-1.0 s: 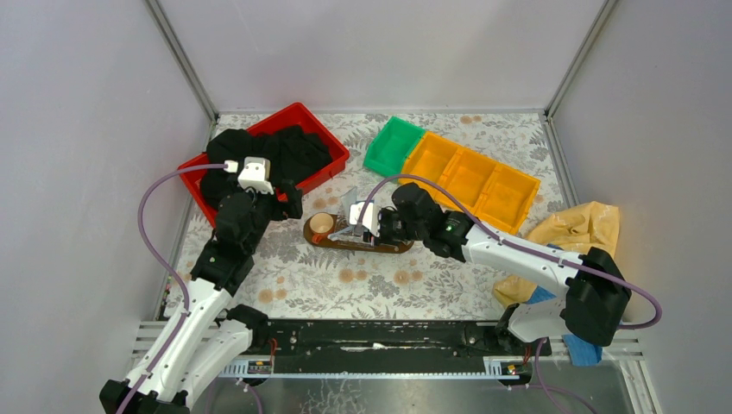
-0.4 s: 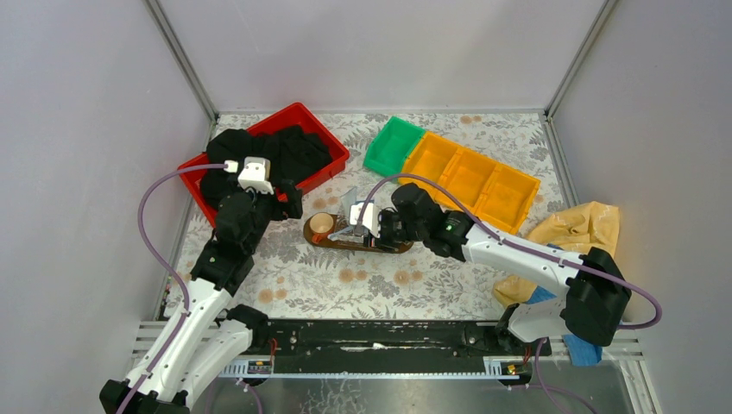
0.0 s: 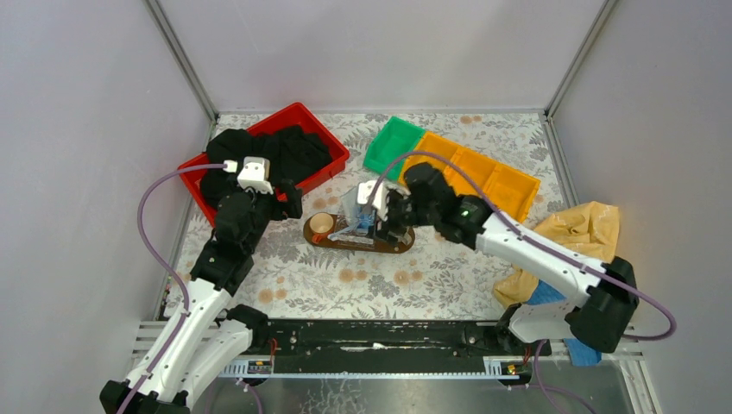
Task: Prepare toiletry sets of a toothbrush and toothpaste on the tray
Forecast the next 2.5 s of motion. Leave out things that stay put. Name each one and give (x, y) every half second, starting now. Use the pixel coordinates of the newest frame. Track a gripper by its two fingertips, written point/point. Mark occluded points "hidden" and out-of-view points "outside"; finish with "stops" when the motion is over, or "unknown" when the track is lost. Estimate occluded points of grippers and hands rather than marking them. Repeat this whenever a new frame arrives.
robot's left gripper: (266, 184)/(300, 187) (279, 145)/(311, 151) (262, 107)/(291, 126) (269, 113)/(296, 131) (264, 118)/(292, 138) (266, 119)/(294, 138)
robot's right gripper: (367, 235)/(370, 208) (429, 159)/(456, 133) (490, 113)/(536, 90) (503, 116)/(549, 95) (500, 116)/(545, 97) (499, 117)/(543, 99)

